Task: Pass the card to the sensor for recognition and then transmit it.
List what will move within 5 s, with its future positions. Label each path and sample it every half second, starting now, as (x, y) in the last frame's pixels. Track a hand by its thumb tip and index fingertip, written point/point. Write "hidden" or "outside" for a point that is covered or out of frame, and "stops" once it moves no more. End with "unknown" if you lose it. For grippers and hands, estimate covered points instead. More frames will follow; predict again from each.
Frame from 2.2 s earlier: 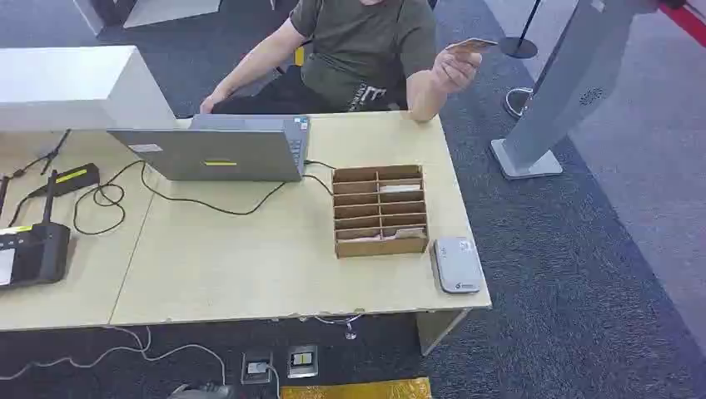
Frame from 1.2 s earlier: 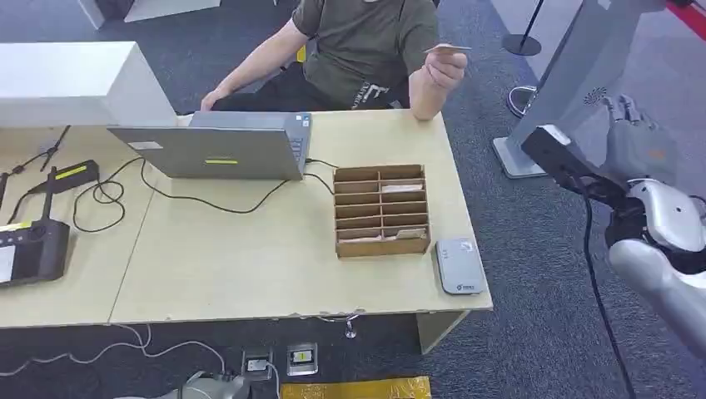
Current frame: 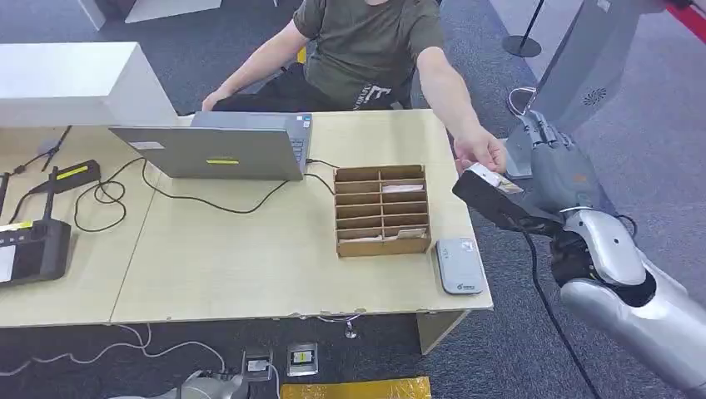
tan patterned card: (502, 182) (502, 171) (480, 215) (469, 242) (466, 248) (464, 252) (467, 244) (482, 198) (474, 134) (431, 124) (396, 127)
right robot hand: (505, 196)/(521, 117) (496, 180)/(496, 165) (477, 223)/(482, 205) (468, 247)/(464, 235) (467, 252)/(464, 241) (466, 257)/(464, 246) (468, 249)/(464, 238) (481, 206)/(478, 191) (476, 141)/(470, 123) (434, 129)/(427, 113) (416, 140)/(413, 117)
human hand on the left: (215, 105)/(204, 111) (215, 105)/(204, 111) (218, 97)/(207, 107) (277, 100)/(255, 111) (281, 101)/(262, 116) (283, 101)/(266, 118) (280, 99)/(262, 115) stops
human hand on the right: (488, 166)/(502, 171) (492, 166)/(507, 164) (387, 96)/(381, 107) (343, 107)/(341, 116) (342, 107)/(340, 116) (341, 107)/(340, 116) (340, 98)/(337, 101) (342, 47)/(334, 36) (344, 25)/(336, 32) (368, 73)/(377, 82) (377, 101)/(390, 112)

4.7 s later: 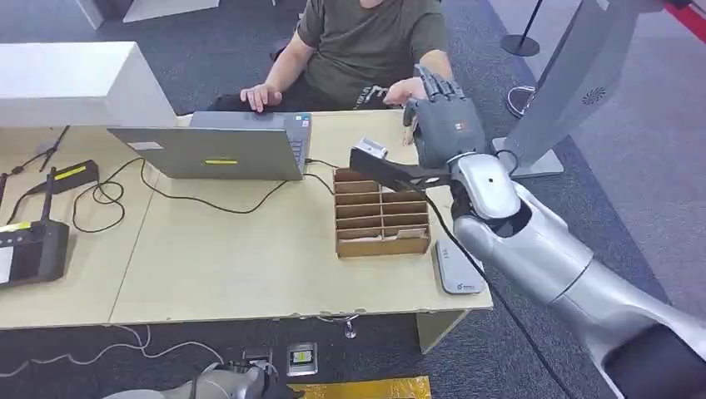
tan patterned card: (410, 130) (387, 125) (363, 119) (345, 115) (348, 116) (351, 118) (353, 119) stops
right robot hand: (413, 133)/(407, 119) (419, 145)/(417, 116) (425, 156)/(428, 114) (431, 170)/(436, 116) (432, 196)/(436, 140) (433, 222)/(437, 164) (434, 243)/(436, 185) (428, 248)/(430, 192) (417, 252)/(416, 193) (408, 251)/(404, 192) (406, 251)/(402, 194)
human hand on the right: (386, 100)/(406, 111) (371, 101)/(380, 113) (356, 103)/(353, 114) (344, 104)/(332, 116) (344, 105)/(334, 115) (343, 107)/(335, 115) (343, 108)/(337, 115) (344, 110)/(337, 117) (344, 109)/(339, 116) (345, 101)/(338, 104) (345, 106)/(336, 108)

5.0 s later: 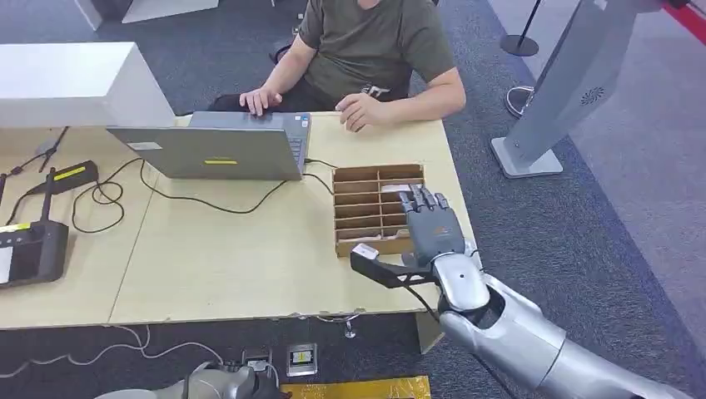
gray-brown card: (410, 234) (410, 234) (410, 234) (410, 234) (410, 233) (410, 233) (409, 233) (393, 242) (388, 249) (388, 227) (397, 173)
brown slotted card organizer: (381, 211) (381, 211) (381, 211) (381, 211) (381, 211) (381, 211) (381, 211) (378, 221) stops
right robot hand: (406, 251)/(402, 194) (399, 252)/(392, 197) (400, 249)/(394, 196) (404, 245)/(398, 194) (405, 243)/(402, 200) (406, 241)/(404, 207) (406, 239)/(407, 214) (392, 248)/(393, 228) (386, 255)/(384, 235) (388, 234)/(384, 215) (399, 181)/(398, 158)
human hand on the right: (345, 106)/(336, 108) (342, 114)/(340, 125) (340, 116)/(340, 129) (340, 117)/(340, 130) (339, 117)/(339, 131) (339, 118)/(338, 132) (339, 118)/(338, 133) (339, 118)/(338, 133) (339, 117)/(338, 133) (339, 115)/(337, 132) (352, 95)/(351, 106)

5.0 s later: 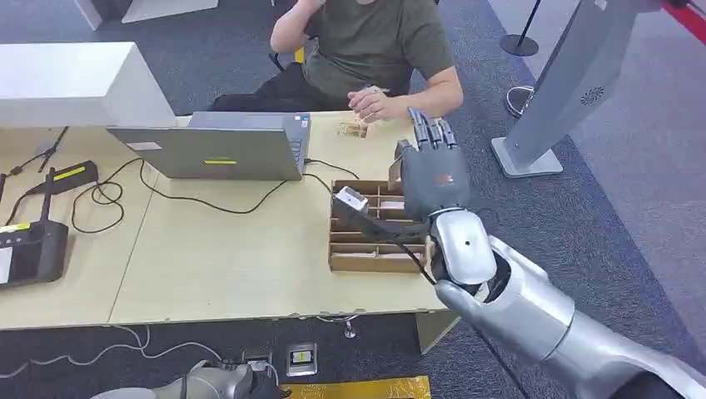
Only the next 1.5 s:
gray-brown card: (397, 173) (421, 145) (439, 135) (454, 137)
right robot hand: (399, 181)/(398, 158) (429, 151)/(430, 132) (448, 144)/(454, 123) (460, 153)/(473, 123)
human hand on the right: (352, 95)/(351, 106) (397, 114)/(405, 128) (426, 126)/(440, 138) (445, 135)/(462, 141)

